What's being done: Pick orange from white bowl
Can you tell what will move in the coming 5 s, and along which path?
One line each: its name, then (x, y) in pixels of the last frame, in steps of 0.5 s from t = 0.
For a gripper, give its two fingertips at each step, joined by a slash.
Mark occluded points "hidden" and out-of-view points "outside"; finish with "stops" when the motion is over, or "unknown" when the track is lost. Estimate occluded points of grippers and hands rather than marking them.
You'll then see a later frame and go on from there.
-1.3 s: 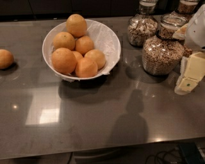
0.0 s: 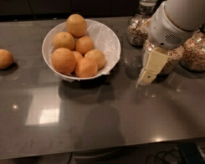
robot gripper: (142, 83)/(142, 29) (123, 82)/(126, 29) (105, 80)/(110, 30) (96, 81)/(100, 33) (87, 82)/(91, 35) (80, 81)/(84, 36) (77, 80)/(81, 36) (72, 78)/(78, 36) (66, 73)/(71, 38) (64, 73)/(69, 39) (61, 74)/(66, 41)

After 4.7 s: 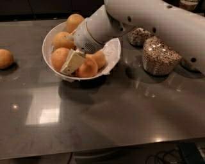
large orange: (64, 61) (64, 61) (64, 61) (64, 61) (64, 61) (63, 61) (64, 60) (65, 59) (66, 57) (75, 48) (86, 33)
robot gripper: (63, 73)/(68, 39) (60, 75)/(65, 42) (59, 76)/(63, 45) (57, 76)/(62, 48) (57, 76)/(62, 49) (56, 75)/(61, 49) (57, 73)/(61, 49) (59, 72)/(62, 47) (60, 70)/(63, 45) (69, 62)/(72, 35) (80, 51)/(82, 19)

